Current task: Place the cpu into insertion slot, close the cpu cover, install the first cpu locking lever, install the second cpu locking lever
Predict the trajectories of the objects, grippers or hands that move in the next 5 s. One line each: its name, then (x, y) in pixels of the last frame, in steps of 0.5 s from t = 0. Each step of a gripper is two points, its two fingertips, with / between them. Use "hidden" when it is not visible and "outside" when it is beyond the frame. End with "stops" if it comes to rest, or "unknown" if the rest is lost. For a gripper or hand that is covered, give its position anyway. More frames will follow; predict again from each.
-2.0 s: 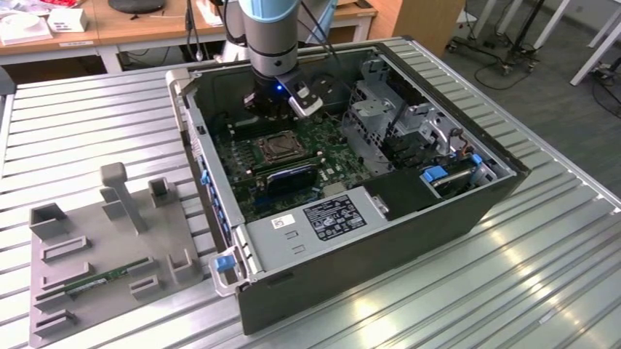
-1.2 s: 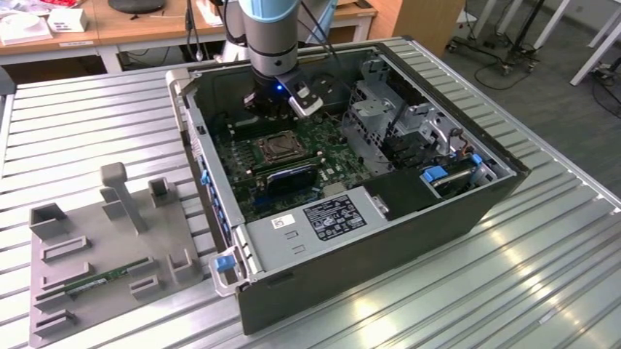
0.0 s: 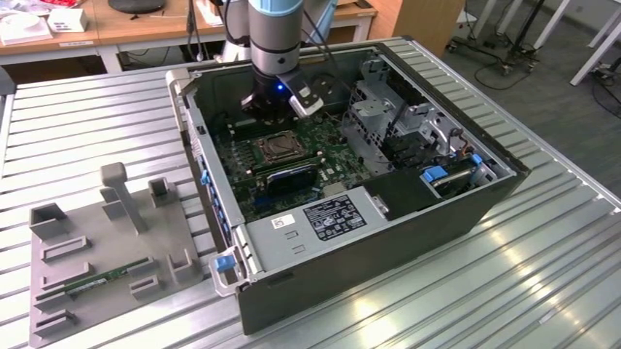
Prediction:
gripper: (274, 130)/(274, 130) (273, 132)/(273, 132) (273, 132)/(273, 132) (273, 134)/(272, 134) (274, 139)/(274, 139) (275, 139)/(274, 139) (278, 139)/(277, 139) stops

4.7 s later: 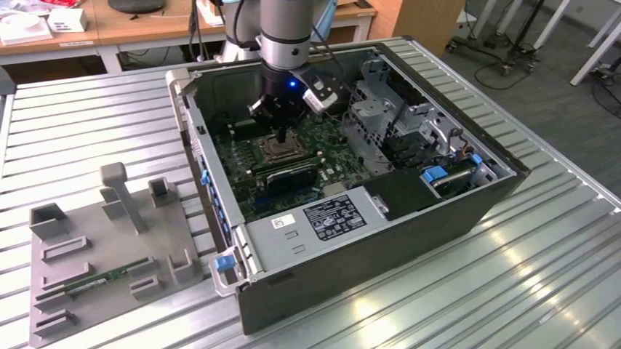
gripper: (281, 141)/(281, 141) (281, 140)/(281, 140) (282, 140)/(282, 140) (282, 137)/(282, 137) (282, 136)/(282, 136) (282, 136)/(282, 136) (282, 136)/(282, 136) (282, 134)/(282, 134) (282, 131)/(282, 131) stops

